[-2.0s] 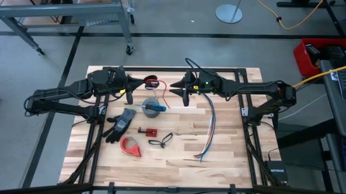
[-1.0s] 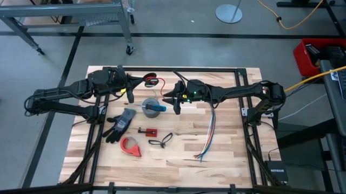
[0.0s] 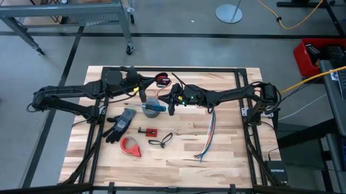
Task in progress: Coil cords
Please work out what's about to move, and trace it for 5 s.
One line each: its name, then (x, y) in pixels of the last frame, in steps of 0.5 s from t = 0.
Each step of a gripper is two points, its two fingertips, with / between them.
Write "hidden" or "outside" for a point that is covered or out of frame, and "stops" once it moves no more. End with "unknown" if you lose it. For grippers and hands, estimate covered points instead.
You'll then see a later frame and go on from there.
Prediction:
black spool of red wire: (163, 80) (169, 83) (167, 83) (166, 83) (165, 81) (165, 83) (163, 87) (157, 89) (152, 89) stops
robot's left gripper: (155, 79)/(155, 79) (163, 83)/(163, 83) (161, 81)/(161, 81) (159, 81)/(159, 81) (158, 79)/(158, 79) (160, 81)/(160, 81) (158, 85)/(158, 85) (153, 87)/(153, 87) (146, 87)/(146, 87) stops
robot's right gripper: (159, 97)/(159, 97) (158, 92)/(158, 92) (159, 93)/(159, 93) (159, 93)/(159, 93) (159, 94)/(159, 94) (157, 93)/(157, 93) (157, 94)/(157, 94) (157, 93)/(157, 93) (157, 91)/(157, 91) (158, 90)/(158, 90) (158, 89)/(158, 88)

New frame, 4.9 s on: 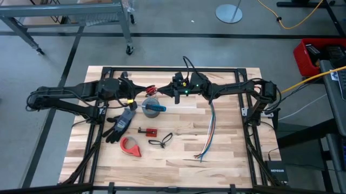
black spool of red wire: (151, 91) (149, 89) (148, 90) (146, 91) (146, 93) (145, 95) (145, 99) (148, 103) (151, 107) stops
robot's left gripper: (146, 89)/(146, 89) (144, 88)/(144, 88) (143, 88)/(143, 88) (140, 87)/(140, 87) (140, 89)/(140, 89) (139, 89)/(139, 89) (140, 94)/(140, 94) (143, 98)/(143, 98) (146, 101)/(146, 101) stops
robot's right gripper: (158, 89)/(158, 89) (158, 88)/(158, 88) (159, 89)/(159, 89) (160, 93)/(160, 92) (160, 93)/(160, 92) (160, 95)/(160, 93) (159, 93)/(159, 92) (159, 102)/(158, 100) stops

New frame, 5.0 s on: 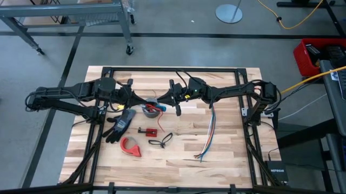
black spool of red wire: (151, 107) (151, 107) (151, 107) (152, 107) (153, 107) (152, 106) (152, 105) (151, 91) (152, 81) (154, 77) (156, 73)
robot's left gripper: (146, 102)/(146, 102) (146, 102)/(146, 102) (146, 101)/(146, 101) (147, 101)/(147, 101) (149, 102)/(149, 102) (148, 102)/(148, 102) (139, 93)/(138, 95) (143, 102)/(143, 104) (154, 102)/(157, 107) (157, 98)/(160, 102) (163, 91)/(166, 93)
robot's right gripper: (158, 101)/(157, 100) (158, 103)/(157, 97) (157, 107)/(156, 101) (157, 105)/(156, 100) (157, 104)/(156, 100) (156, 102)/(156, 102) (156, 100)/(156, 100) (157, 80)/(157, 80) (156, 80)/(156, 80) (160, 80)/(160, 79) (162, 70)/(162, 70)

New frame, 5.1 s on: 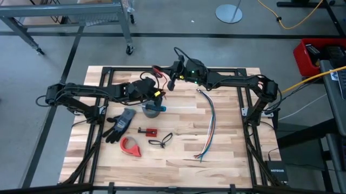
black spool of red wire: (157, 72) (156, 71) (155, 68) (158, 73) (161, 80) (161, 83) (157, 82) (154, 78) (152, 76) stops
robot's left gripper: (163, 90)/(166, 93) (161, 88)/(164, 90) (161, 88)/(164, 90) (158, 89)/(158, 90) (153, 88)/(153, 88) (149, 82)/(149, 82) (153, 82)/(153, 82) (155, 81)/(155, 81) (157, 82)/(157, 82) (159, 83)/(160, 84) (155, 84)/(156, 84)
robot's right gripper: (161, 69)/(162, 69) (161, 69)/(161, 68) (160, 65)/(160, 65) (163, 71)/(163, 71) (165, 77)/(165, 77) (166, 80)/(166, 80) (161, 79)/(161, 79) (158, 77)/(158, 77) (157, 75)/(157, 75) stops

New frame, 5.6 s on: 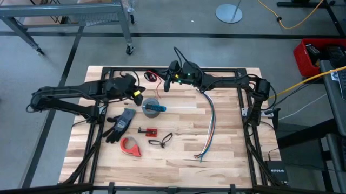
black spool of red wire: (151, 75) (151, 75) (150, 75) (150, 74) (150, 74) (150, 73) (150, 75) (151, 79) (152, 82) (152, 85) (153, 86)
robot's left gripper: (145, 87)/(145, 88) (145, 90)/(148, 94) (151, 90)/(155, 93) (155, 90)/(159, 92) (157, 92)/(157, 93) (154, 91)/(154, 91) (147, 90)/(147, 90) (137, 84)/(137, 84) (132, 79)/(132, 79) (132, 78)/(132, 78) (140, 82)/(140, 82)
robot's right gripper: (156, 72)/(156, 72) (155, 73)/(155, 73) (155, 72)/(155, 72) (155, 71)/(155, 71) (155, 70)/(155, 70) (155, 70)/(155, 70) (157, 70)/(157, 70) (156, 76)/(156, 76) (157, 81)/(157, 81) (158, 84)/(158, 84) (159, 83)/(159, 83)

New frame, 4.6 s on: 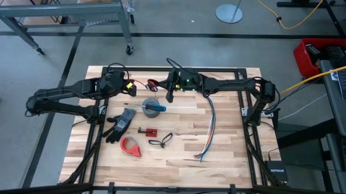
black spool of red wire: (152, 86) (153, 86) (154, 86) (155, 86) (155, 82) (154, 76) (153, 74) (151, 73) (150, 72) (150, 74) (151, 77)
robot's left gripper: (133, 79)/(133, 79) (142, 82)/(142, 82) (148, 81)/(148, 81) (151, 84)/(151, 84) (156, 84)/(156, 84) (158, 84)/(158, 84) (161, 83)/(161, 83) (159, 84)/(159, 84) (157, 82)/(157, 82) (155, 80)/(155, 80) (150, 81)/(150, 81)
robot's right gripper: (158, 84)/(158, 84) (160, 83)/(160, 83) (160, 83)/(160, 83) (160, 84)/(160, 84) (159, 81)/(159, 81) (160, 73)/(160, 73) (158, 73)/(158, 73) (157, 72)/(157, 72) (155, 70)/(155, 70) (154, 71)/(154, 71) (155, 76)/(155, 76)

